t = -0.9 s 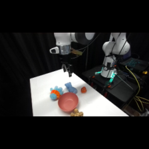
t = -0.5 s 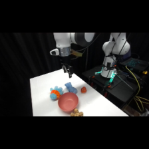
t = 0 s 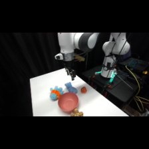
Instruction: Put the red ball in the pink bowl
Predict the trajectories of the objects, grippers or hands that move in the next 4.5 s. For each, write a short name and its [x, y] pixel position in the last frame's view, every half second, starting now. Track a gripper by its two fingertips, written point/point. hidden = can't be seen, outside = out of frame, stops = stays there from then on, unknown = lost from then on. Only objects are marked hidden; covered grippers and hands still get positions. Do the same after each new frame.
small red-orange ball: [84, 90] [84, 90] [84, 90] [84, 90] [84, 90] [84, 90] [83, 90] [79, 88] [76, 93] [73, 98]
gripper: [68, 75]/[73, 80] [75, 79]/[79, 84] [79, 82]/[84, 87] [81, 85]/[86, 89] [82, 87]/[87, 92] [83, 89]/[86, 92] [83, 90]/[84, 91] [77, 86]/[78, 87] [75, 90]/[76, 91] [72, 98]/[72, 98]

